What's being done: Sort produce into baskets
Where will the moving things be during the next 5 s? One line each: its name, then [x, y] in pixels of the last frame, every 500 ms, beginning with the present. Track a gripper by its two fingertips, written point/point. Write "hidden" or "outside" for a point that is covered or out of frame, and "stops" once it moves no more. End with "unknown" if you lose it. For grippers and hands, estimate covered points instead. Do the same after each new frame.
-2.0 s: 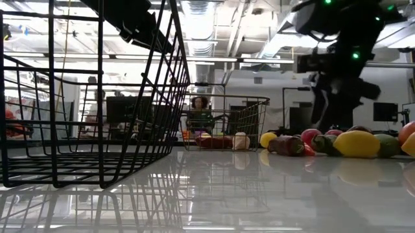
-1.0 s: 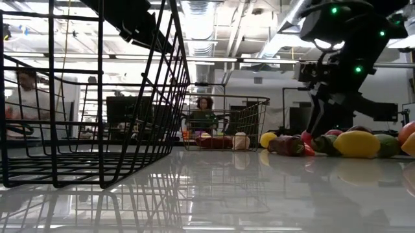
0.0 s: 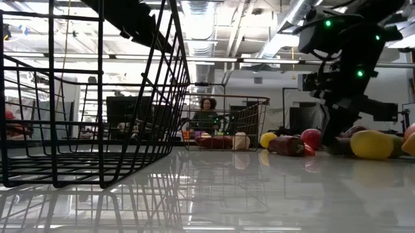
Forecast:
green cucumber: [353, 146] [312, 97] [234, 125] [214, 141] [213, 142] [213, 142] [208, 142] [205, 142] stops
purple eggplant: [286, 146] [286, 146] [286, 146] [286, 146] [286, 146] [283, 145] [280, 144] [294, 119] [246, 74] [211, 110] [198, 128]
white garlic bulb: [241, 141] [241, 141] [241, 140] [235, 140] [233, 140] [233, 140] [228, 140] [226, 140] [226, 140] [229, 136] [235, 139]
robot's left gripper: [167, 50]/[173, 53] [167, 50]/[173, 53] [167, 50]/[173, 52] [163, 55]/[169, 58] [162, 55]/[169, 58] [163, 55]/[169, 57] [162, 56]/[168, 59] [162, 56]/[168, 59] [164, 53]/[171, 55] [165, 54]/[171, 55] [163, 57]/[169, 58]
robot's right gripper: [321, 144]/[321, 143] [297, 93]/[296, 93] [227, 33]/[229, 33] [242, 76]/[246, 72] [282, 93]/[288, 94] [276, 133]/[287, 129] [282, 156]/[290, 149] [309, 128]/[314, 123] [251, 76]/[258, 75] [221, 75]/[229, 75] [265, 81]/[273, 83]

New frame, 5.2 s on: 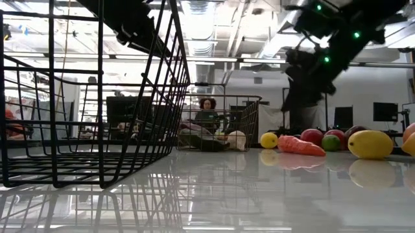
orange carrot: [300, 146] [300, 146] [300, 137] [280, 133] [246, 132] [212, 130] [206, 131] stops
yellow lemon: [268, 140] [268, 140] [268, 140] [268, 140] [268, 140] [268, 140] [267, 140] [260, 140] [255, 140] stops
robot's right gripper: [280, 110]/[289, 111] [281, 142]/[291, 142] [281, 141]/[287, 141] [267, 85]/[270, 87] [222, 48]/[227, 51] [251, 88]/[261, 89] [261, 133]/[271, 134] [260, 144]/[269, 144] [268, 118]/[272, 118] [295, 130]/[301, 126] [306, 139]/[312, 133]

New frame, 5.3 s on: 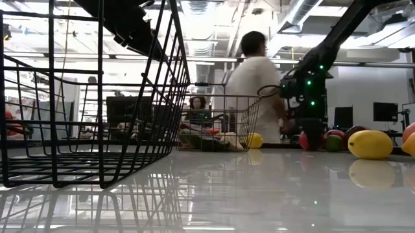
red pomegranate: [311, 139] [286, 101] [239, 35] hidden hidden [47, 128] [26, 129] [15, 130] stops
yellow lemon: [371, 144] [371, 144] [371, 144] [371, 144] [371, 144] [371, 144] [369, 144] [368, 144] hidden hidden [137, 91]
robot's left gripper: [163, 60]/[167, 61] [162, 60]/[167, 61] [163, 55]/[168, 57] [152, 18]/[154, 10] [153, 15]/[154, 5] [151, 20]/[153, 10] [150, 21]/[152, 11] stops
robot's right gripper: [313, 155]/[317, 149] [281, 113]/[288, 110] [226, 35]/[231, 48] outside [154, 13]/[159, 39] [286, 85]/[283, 87] [373, 142]/[356, 134] [372, 148]/[362, 143] [267, 35]/[260, 49] outside [143, 26]/[152, 44]

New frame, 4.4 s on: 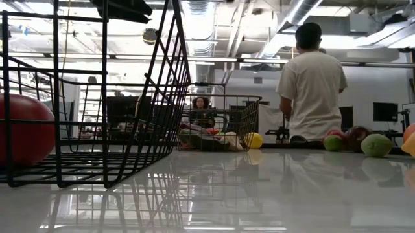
yellow lemon: hidden [137, 91] [69, 136] [75, 137] [87, 137] stops
green lime: [376, 146] [376, 146] [376, 146] [376, 146] [376, 146] [380, 146] [375, 145] [357, 138] hidden [136, 51] [138, 83]
robot's right gripper: outside [140, 27]/[149, 43] [203, 45]/[207, 55] [337, 120]/[332, 115] [380, 134]/[360, 126] [389, 138]/[361, 131] [393, 151]/[364, 143] [346, 134]/[331, 130] outside [124, 28]/[127, 52] [192, 37]/[189, 60]

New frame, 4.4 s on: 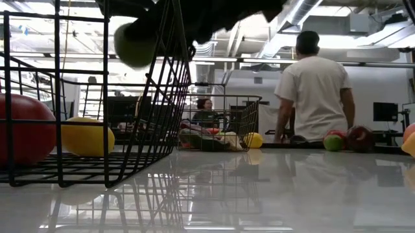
green lime: [136, 45] [137, 77] [139, 109] [140, 140] [140, 140] [140, 140] [131, 141] [116, 141] [109, 142] stops
orange-yellow lemon: [412, 145] [413, 145] [413, 145] [414, 145] [306, 86] [199, 27] [155, 40] [154, 100] [153, 136] stops
robot's left gripper: [151, 17]/[155, 8] [150, 18]/[154, 10] [148, 24]/[151, 17] [148, 24]/[151, 17] [148, 24]/[150, 18] [148, 24]/[151, 18] [148, 24]/[149, 17] [148, 25]/[149, 17] [148, 26]/[149, 18] [147, 26]/[148, 19] [145, 29]/[146, 24]
robot's right gripper: [127, 26]/[131, 47] [157, 20]/[158, 50] [356, 120]/[343, 118] outside outside/[408, 135] outside [168, 11]/[169, 40] [286, 81]/[281, 82] [317, 125]/[323, 119] [322, 139]/[334, 133] [330, 151]/[337, 143]

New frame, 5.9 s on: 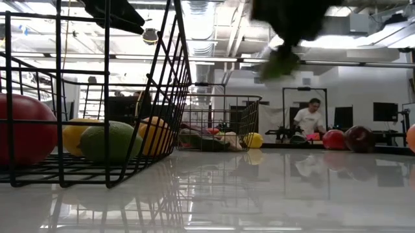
yellow lemon: [254, 140] [254, 140] [254, 140] [254, 140] [254, 140] [254, 140] [252, 140] [255, 138] [265, 108] [235, 47] [171, 3]
yellow lemon: [88, 137] [88, 137] [82, 137] [76, 137] stops
green lime: [280, 65] [153, 5] [139, 59] [125, 114] [119, 135] stops
robot's right gripper: [273, 70]/[268, 91] outside/[149, 18] [136, 32]/[145, 55] [225, 55]/[231, 54] [262, 97]/[271, 92] [254, 130]/[261, 127] [246, 142]/[252, 139] [248, 142]/[253, 140] [279, 122]/[283, 120] [224, 25]/[222, 46] outside/[164, 25]

